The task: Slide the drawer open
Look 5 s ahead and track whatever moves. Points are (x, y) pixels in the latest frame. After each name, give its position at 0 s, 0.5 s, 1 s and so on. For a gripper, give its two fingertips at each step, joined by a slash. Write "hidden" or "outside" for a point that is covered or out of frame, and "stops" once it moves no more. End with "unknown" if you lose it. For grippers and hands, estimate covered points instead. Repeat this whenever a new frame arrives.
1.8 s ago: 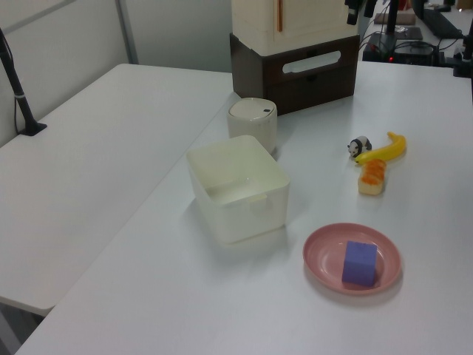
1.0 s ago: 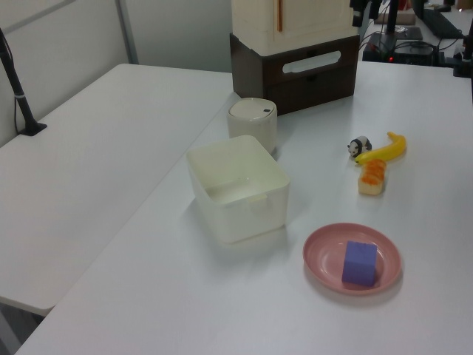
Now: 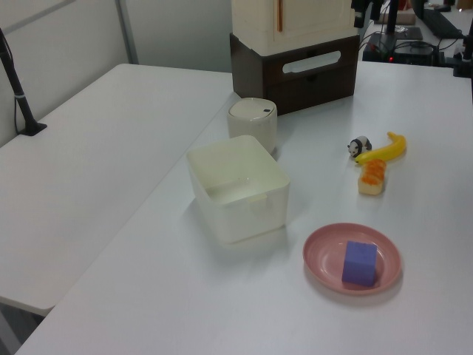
gripper: (374, 19)/(359, 26) (374, 18)/(359, 26) (374, 18)/(358, 26) (363, 21)/(355, 33) (347, 31)/(352, 46) (337, 36)/(341, 54) (335, 55)/(340, 73) (334, 57)/(338, 75) (331, 77)/(335, 95) (330, 67)/(333, 86) (335, 52)/(337, 70)

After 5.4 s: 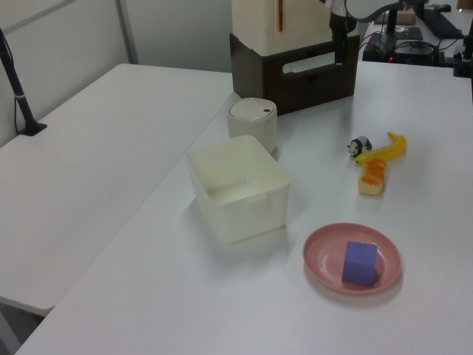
gripper: (335, 50)/(337, 68) (333, 50)/(333, 69) (333, 57)/(333, 76) (330, 54)/(330, 73) (331, 59)/(331, 78) (328, 65)/(329, 84) (325, 67)/(323, 86) (318, 72)/(315, 90) (316, 76)/(313, 95) (317, 78)/(315, 97) (320, 80)/(319, 99)

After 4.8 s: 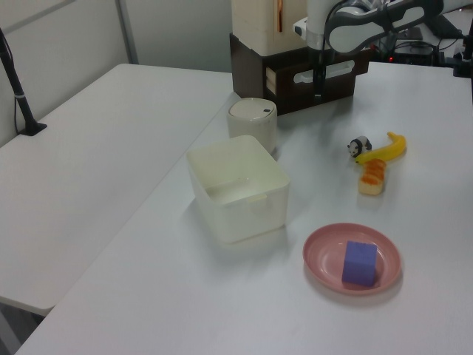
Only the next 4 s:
gripper: (319, 79)/(318, 98) (322, 81)/(321, 100) (323, 75)/(321, 94) (328, 55)/(322, 71) (353, 34)/(342, 47) (367, 21)/(354, 33) (369, 21)/(353, 30) (372, 20)/(355, 30) (374, 18)/(357, 28)

